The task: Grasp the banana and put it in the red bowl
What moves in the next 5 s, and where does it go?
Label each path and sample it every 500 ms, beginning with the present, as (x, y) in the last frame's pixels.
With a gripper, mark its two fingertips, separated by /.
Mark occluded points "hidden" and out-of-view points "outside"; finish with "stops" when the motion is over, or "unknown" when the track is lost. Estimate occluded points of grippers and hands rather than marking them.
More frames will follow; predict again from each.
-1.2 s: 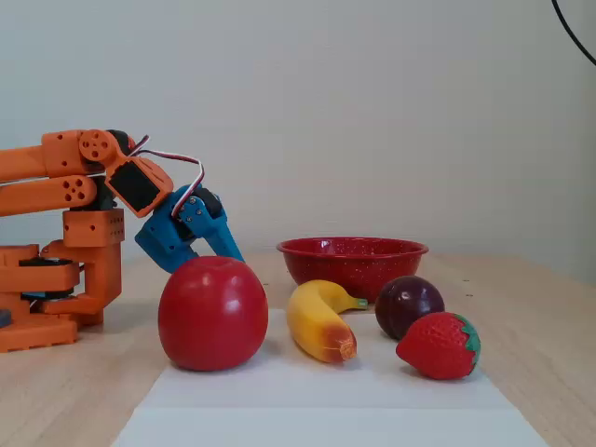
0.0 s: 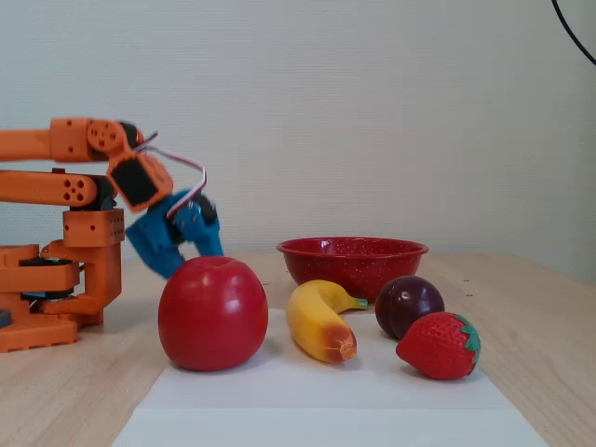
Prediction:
yellow banana: (321, 319) (321, 319) (321, 319) (321, 319) (321, 319) (321, 319) (321, 319) (321, 319) (319, 317) (304, 294) (318, 238)
blue robot gripper: (219, 297)/(225, 292) (211, 257)/(220, 254) (237, 237)/(252, 234) (255, 247)/(314, 245) (242, 270)/(363, 262) (251, 297)/(374, 288) (265, 316)/(370, 312) (282, 330)/(356, 334) (280, 322)/(338, 325) (263, 292)/(322, 299) (277, 253)/(339, 249)

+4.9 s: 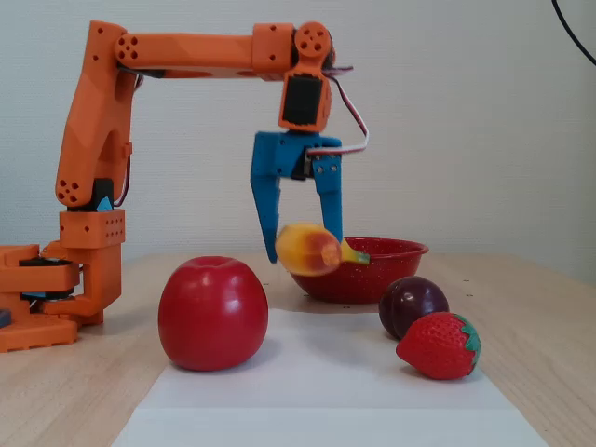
yellow banana: (315, 250) (329, 191) (341, 145) (343, 163) (341, 228) (359, 243) (364, 241) stops
blue robot gripper: (274, 263)/(337, 261) (291, 216)/(346, 204) (307, 178)/(353, 157) (313, 194)/(351, 164) (310, 248)/(348, 220) (309, 238)/(344, 209) (316, 178)/(327, 168) (303, 152)/(309, 145) (279, 192)/(285, 184) (280, 239)/(284, 230) (270, 274)/(273, 265)

